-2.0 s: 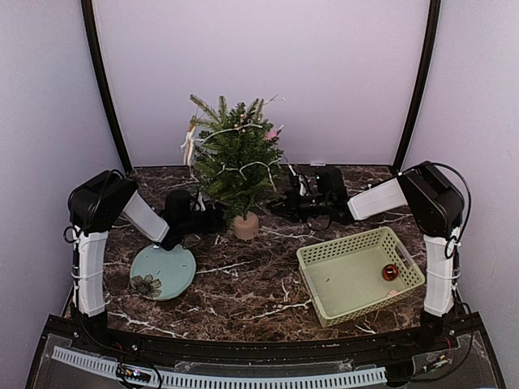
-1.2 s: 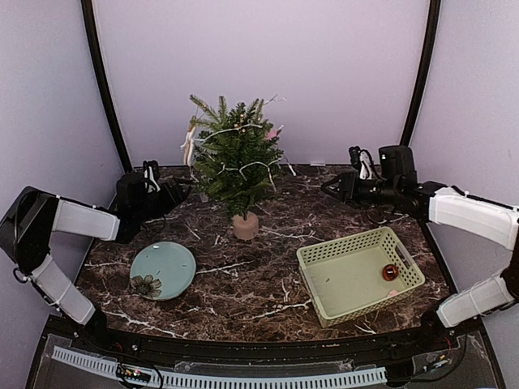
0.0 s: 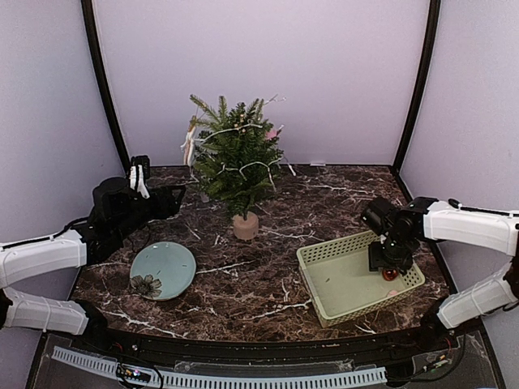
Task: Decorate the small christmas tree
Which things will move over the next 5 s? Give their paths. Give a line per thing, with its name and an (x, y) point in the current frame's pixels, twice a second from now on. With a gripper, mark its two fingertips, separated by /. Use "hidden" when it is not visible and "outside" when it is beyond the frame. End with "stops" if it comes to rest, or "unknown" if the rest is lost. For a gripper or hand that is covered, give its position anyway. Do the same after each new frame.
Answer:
red bauble: (390, 272) (385, 272) (380, 269) hidden (319, 184) (303, 184) (289, 196) (279, 204) stops
robot's left gripper: (166, 190)/(184, 188) (163, 188)/(182, 185) (162, 189)/(181, 187) (165, 185)/(179, 189) (186, 196)/(194, 209) (225, 201)/(230, 218) (249, 204)/(255, 222) (251, 197)/(257, 211) (255, 198)/(259, 207) (255, 201)/(256, 202) (257, 199)/(257, 200)
robot's right gripper: (374, 266)/(395, 265) (376, 270)/(395, 269) (369, 266)/(384, 265) (343, 221)/(356, 220) (312, 191)/(318, 187) (297, 195)/(300, 190) (282, 209)/(281, 205) (278, 210)/(278, 206) stops

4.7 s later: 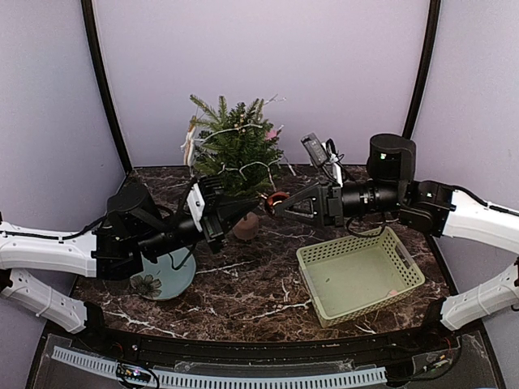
red bauble: (277, 203) (278, 205) (279, 206) (280, 204) (282, 200) (280, 196) (277, 194) (277, 194) (278, 194) (279, 192) (278, 182)
robot's left gripper: (257, 200)/(257, 201) (257, 199)/(257, 200) (256, 202)/(256, 203) (242, 187)/(252, 207) (226, 192)/(235, 209) (250, 206)/(255, 216) (257, 194)/(262, 203) (257, 191)/(262, 199) (254, 186)/(259, 194) (256, 187)/(257, 188) (251, 178)/(252, 179)
robot's right gripper: (276, 212)/(277, 208) (277, 213)/(279, 209) (277, 214)/(279, 210) (277, 213)/(280, 208) (279, 205)/(284, 197) (274, 204)/(280, 196) (272, 203)/(276, 196) (273, 203)/(277, 195) (273, 203)/(277, 196) (273, 203)/(277, 196) (275, 195)/(281, 188)

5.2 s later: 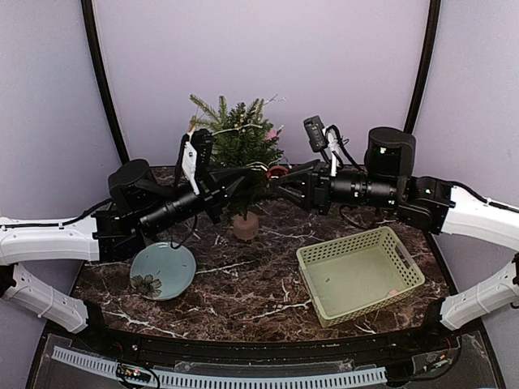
red bauble: (277, 177) (262, 155) (252, 149) (253, 148) (251, 148) (251, 149) (252, 151) (253, 152) (254, 155) (250, 158) (242, 165)
robot's left gripper: (248, 169)/(248, 170) (239, 149)/(240, 149) (231, 149)/(232, 149) (234, 145)/(235, 145) (233, 143)/(233, 143) (233, 146)/(233, 146) (230, 147)/(235, 149) (229, 146)/(234, 149) stops
robot's right gripper: (271, 184)/(278, 177) (254, 159)/(263, 153) (245, 154)/(255, 149) (247, 152)/(258, 148) (243, 150)/(255, 146) (245, 154)/(257, 149) (246, 156)/(258, 151) (246, 155)/(258, 151) (247, 162)/(258, 157) stops

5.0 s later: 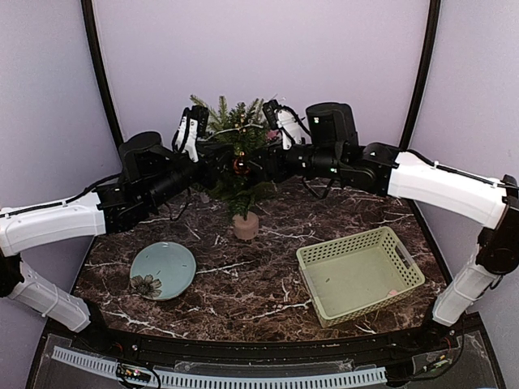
light green perforated basket: (359, 274) (359, 274) (359, 274) (359, 274) (359, 274) (359, 274) (359, 274) (342, 249) (327, 228) stops
robot's left gripper: (226, 145)/(232, 147) (219, 147)/(227, 150) (200, 164)/(210, 171) (203, 189)/(212, 196) (199, 187)/(207, 194) (198, 187)/(206, 194) (191, 183)/(200, 190) (187, 184)/(196, 191) (183, 184)/(192, 191) (181, 184)/(189, 191) (178, 183)/(186, 189)
robot's right gripper: (245, 159)/(260, 154) (255, 161)/(271, 154) (302, 179)/(318, 174) (363, 269)/(380, 264) (379, 277)/(393, 273) (384, 289)/(398, 287) (379, 288)/(393, 287) (329, 237)/(343, 237) (326, 214)/(340, 215) (351, 225)/(364, 226) (345, 242)/(353, 243)

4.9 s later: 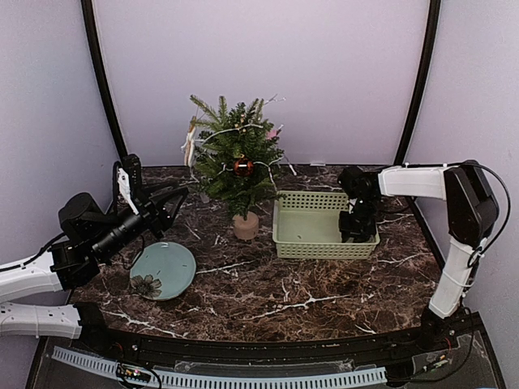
small pink ornament: hidden hidden hidden hidden (347, 230) (350, 203) (323, 160) (292, 163) (267, 163) (274, 137) (266, 143)
robot's right gripper: (344, 241)/(354, 243) (348, 240)/(349, 241) (351, 242)/(358, 243) (350, 253)/(355, 254) (349, 238)/(349, 238) (354, 203)/(354, 203) (323, 142)/(323, 142) (290, 141)/(290, 141) (269, 159)/(269, 159) (278, 132)/(278, 132) (271, 135)/(271, 135)

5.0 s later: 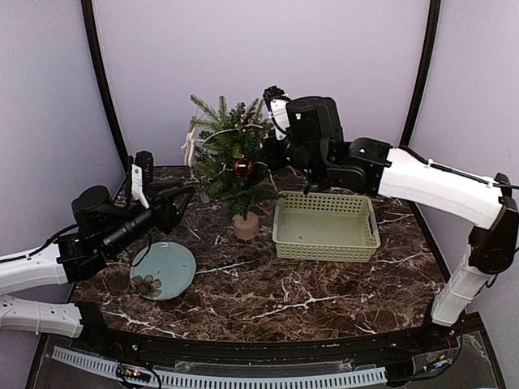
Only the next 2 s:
small pink ornament: (265, 143) hidden hidden hidden (256, 177)
robot's right gripper: (270, 135)/(270, 135) (270, 143)/(270, 143) (263, 146)/(275, 142) (265, 149)/(282, 143) (267, 149)/(293, 139)

